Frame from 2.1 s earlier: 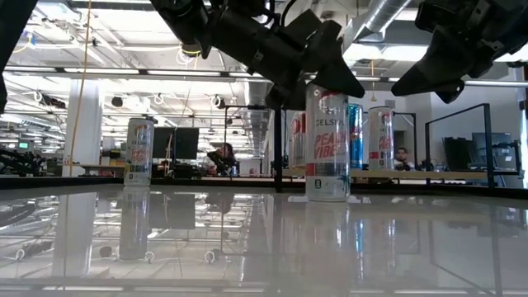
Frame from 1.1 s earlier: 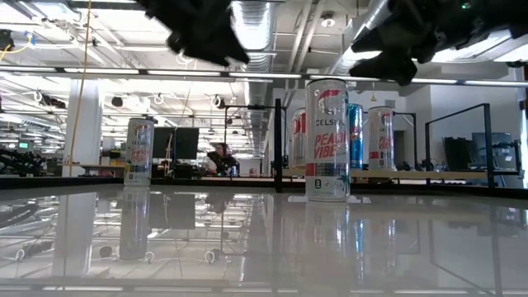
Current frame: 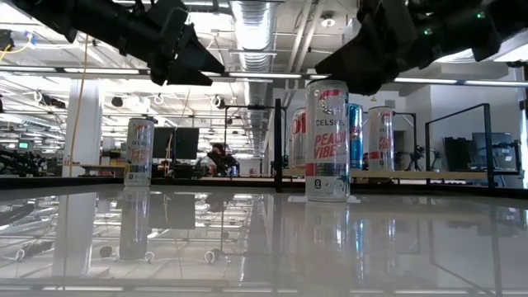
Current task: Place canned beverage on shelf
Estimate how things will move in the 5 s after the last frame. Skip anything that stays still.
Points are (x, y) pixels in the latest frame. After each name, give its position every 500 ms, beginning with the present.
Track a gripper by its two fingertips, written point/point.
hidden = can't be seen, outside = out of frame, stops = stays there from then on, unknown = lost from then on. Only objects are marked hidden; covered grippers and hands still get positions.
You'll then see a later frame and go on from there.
Celsius Peach Vibe can: (328, 140) (327, 140) (328, 140) (342, 134) (359, 127) (381, 119) (407, 114) (402, 128) (397, 131) stops
robot's right gripper: (317, 68)/(317, 87) (308, 73)/(309, 90) (318, 59)/(318, 76) (313, 92)/(315, 104) (314, 89)/(316, 101) (366, 65)/(365, 78) (392, 75)/(401, 79) (384, 93)/(392, 97) (384, 102)/(390, 107) (378, 106)/(384, 111) (378, 104)/(387, 110)

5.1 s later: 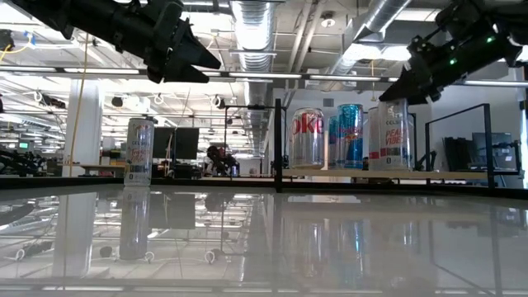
Celsius Tropical Vibe can: (139, 152) (139, 152) (139, 152) (139, 152) (139, 152) (139, 152) (139, 152) (150, 147) (197, 124) (245, 100) (276, 107)
robot's left gripper: (209, 77)/(219, 66) (201, 95)/(217, 85) (150, 91)/(172, 91) (140, 119)/(161, 122) (135, 128)/(155, 132) (134, 128)/(154, 132) (134, 129)/(149, 132) (138, 128)/(150, 131) (181, 95)/(190, 93) (230, 64)/(234, 51) (297, 65)/(300, 54)
robot's right gripper: (379, 100)/(388, 106) (382, 28)/(379, 49) outside/(378, 23) outside/(376, 26) outside/(381, 20) outside/(388, 21) outside/(393, 28) outside/(393, 29) outside/(394, 31) outside/(416, 21) outside/(439, 18)

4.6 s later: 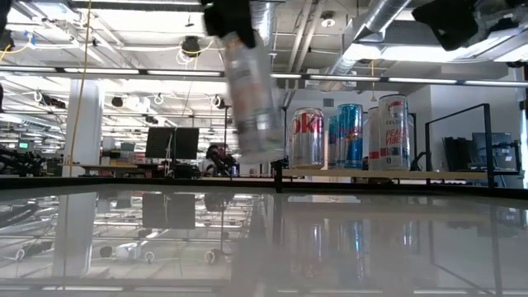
Celsius Tropical Vibe can: (254, 96) (282, 109) (288, 123) (282, 132) (280, 131) stops
robot's left gripper: (249, 60)/(252, 46) (296, 70)/(300, 59) (294, 70)/(295, 57) (296, 69)/(297, 55) (293, 63)/(292, 48) (251, 36)/(245, 28) (228, 74)/(229, 67) (241, 153)/(243, 153) (259, 172)/(259, 172) (263, 169)/(263, 169) (250, 186)/(250, 186)
robot's right gripper: outside/(418, 14) outside/(440, 18) outside/(430, 22) outside/(430, 21) outside/(429, 20) outside/(371, 26) (333, 10)/(316, 51) (322, 132)/(317, 143) (298, 194)/(298, 194) (292, 197)/(292, 197) (300, 197)/(300, 197)

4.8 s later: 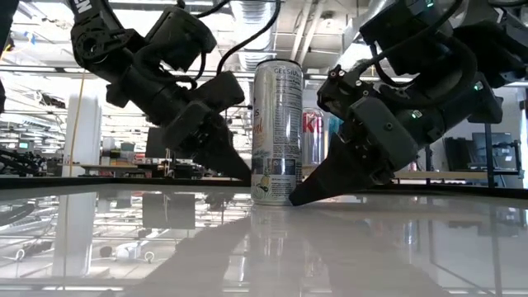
Celsius Tropical Vibe can: (276, 133) (277, 133) (277, 133) (277, 133) (277, 133) (277, 133) (279, 133) (285, 133) (290, 134) stops
robot's left gripper: (255, 179)/(255, 179) (250, 185)/(250, 185) (257, 176)/(257, 176) (257, 176)/(257, 176) (255, 178)/(255, 178) (256, 177)/(256, 177) (261, 170)/(261, 170) (256, 173)/(256, 173) (237, 160)/(237, 160) (214, 70)/(214, 70) (179, 42)/(179, 42)
robot's right gripper: (293, 201)/(294, 201) (315, 172)/(315, 172) (298, 161)/(298, 161) (299, 180)/(299, 181) (316, 157)/(316, 157) (302, 111)/(302, 112) (289, 167)/(289, 167) (316, 152)/(316, 152) (353, 94)/(353, 95) outside/(317, 11) outside/(275, 25)

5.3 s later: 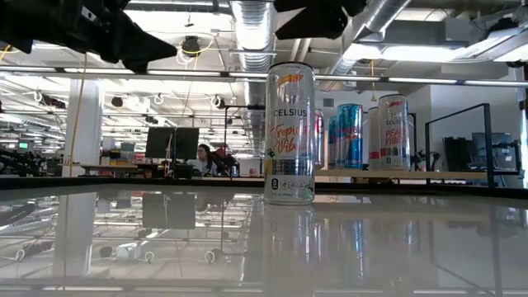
Celsius Tropical Vibe can: (290, 134) (290, 134) (290, 134) (290, 134) (290, 134) (397, 79) (439, 72) (453, 84) (449, 104) (440, 121) (437, 126)
robot's left gripper: (175, 50)/(175, 50) (175, 60)/(174, 60) (173, 64)/(173, 64) (173, 64)/(173, 64) (173, 64)/(173, 64) (172, 67)/(172, 67) (177, 55)/(177, 55) (181, 29)/(181, 29) (179, 32)/(179, 32) (176, 34)/(176, 34) (175, 39)/(175, 39)
robot's right gripper: (278, 5)/(279, 35) (285, 41)/(289, 64) (277, 83)/(283, 98) (278, 71)/(284, 88) (279, 73)/(284, 88) (382, 26)/(372, 44) (441, 21)/(434, 33) (443, 49)/(441, 52) (439, 74)/(442, 76) (425, 93)/(430, 94) (422, 96)/(427, 100)

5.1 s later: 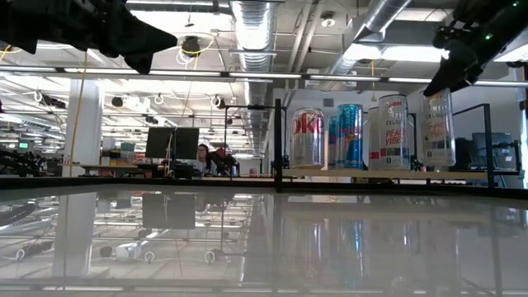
robot's right gripper: (422, 96)/(427, 100) (422, 99)/(427, 104) (422, 99)/(427, 104) (420, 94)/(426, 99) (429, 52)/(431, 67) (447, 96)/(447, 96) (449, 110)/(450, 110) (434, 126)/(434, 126) (436, 130)/(436, 130) (442, 141)/(442, 141) (433, 128)/(433, 128)

